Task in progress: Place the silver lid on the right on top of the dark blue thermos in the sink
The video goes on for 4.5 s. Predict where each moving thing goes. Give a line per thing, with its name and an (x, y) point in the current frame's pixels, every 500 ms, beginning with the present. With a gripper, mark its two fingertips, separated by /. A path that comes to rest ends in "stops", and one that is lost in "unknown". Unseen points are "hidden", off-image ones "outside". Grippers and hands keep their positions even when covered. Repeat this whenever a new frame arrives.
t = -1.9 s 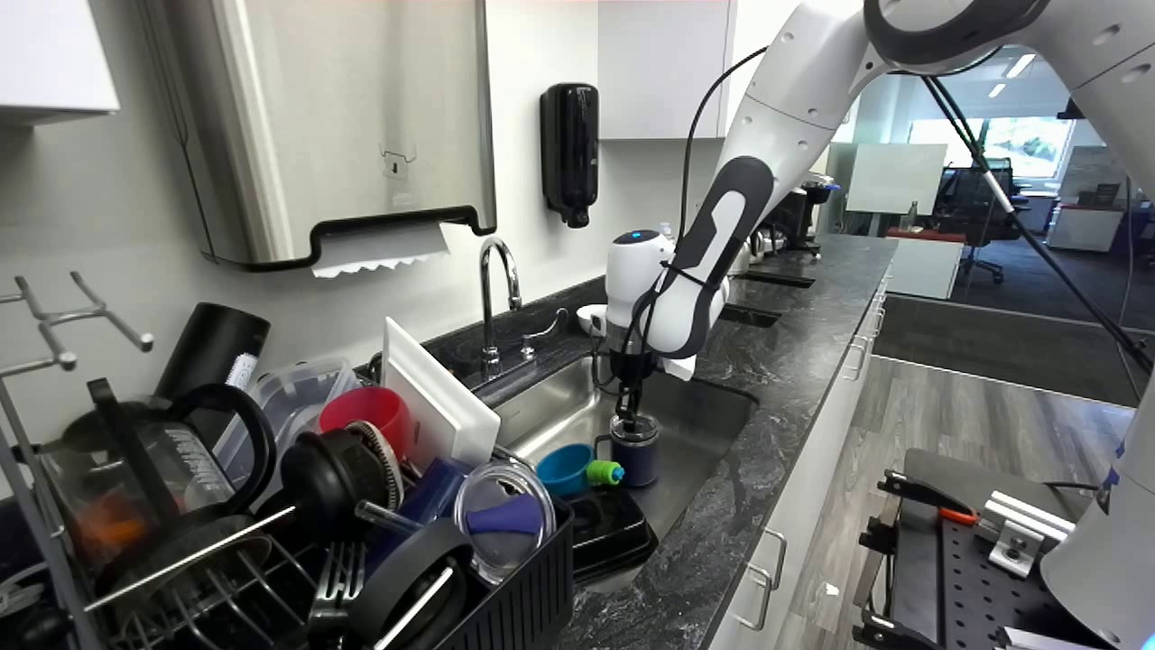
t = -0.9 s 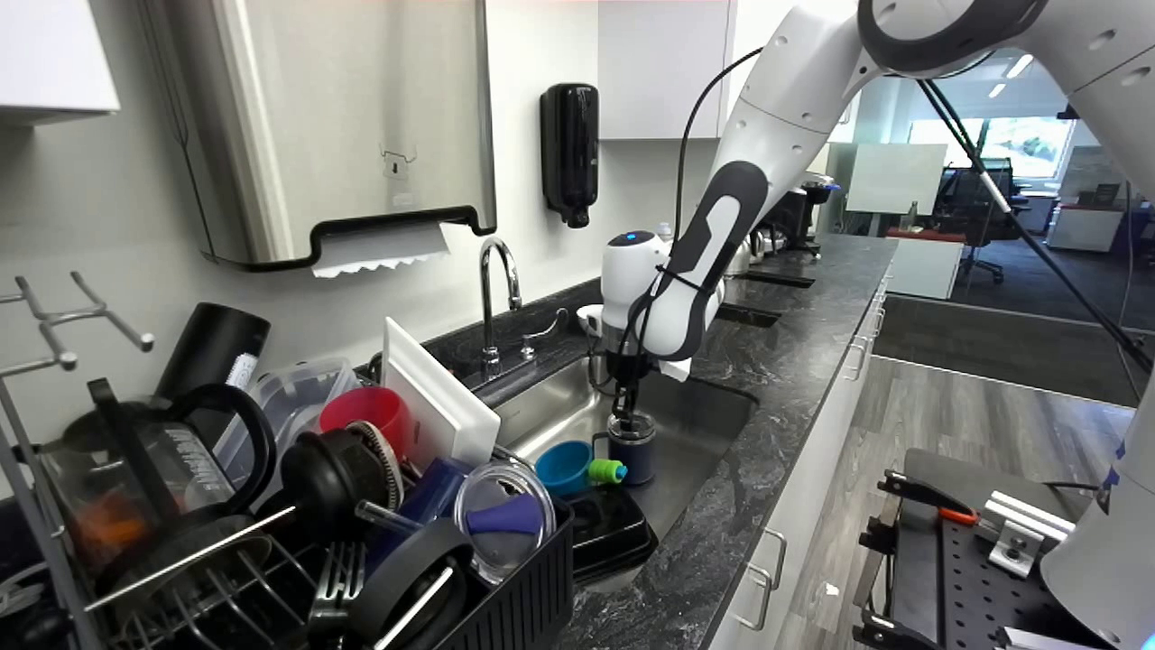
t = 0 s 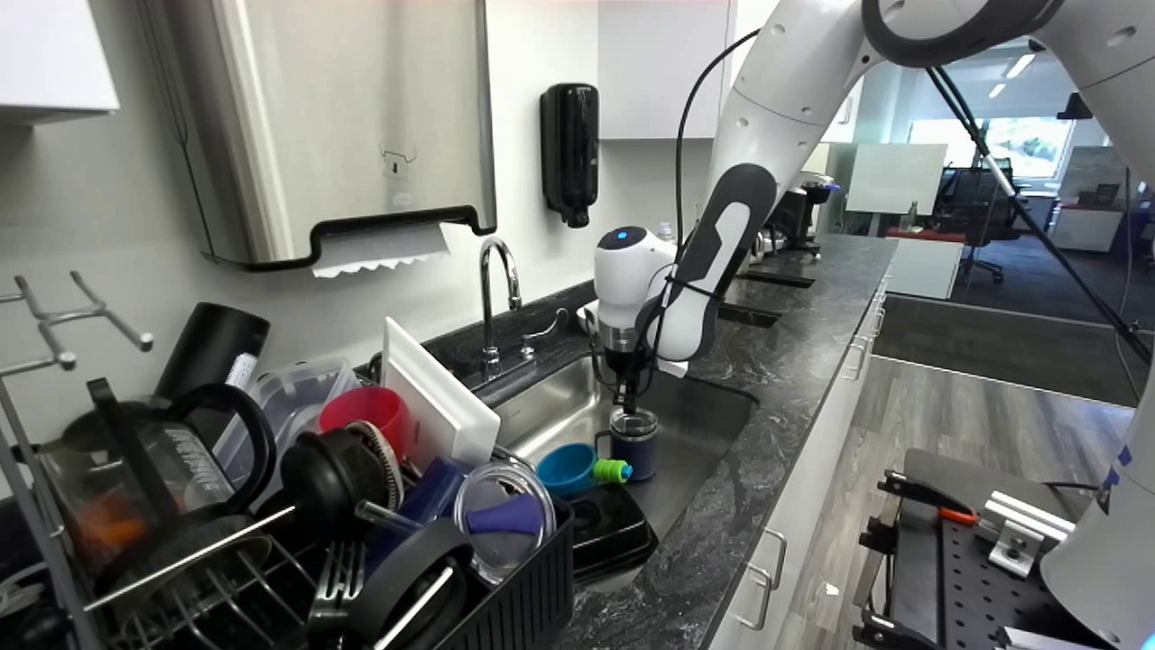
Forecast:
gripper: (632, 412)/(632, 413) (630, 396)/(630, 396) (648, 392)/(647, 393) (655, 392)/(655, 392) (648, 383)/(648, 383) (662, 379)/(655, 385) (662, 379)/(655, 385) (661, 369)/(646, 382) (643, 328)/(617, 348) (663, 307)/(646, 328)

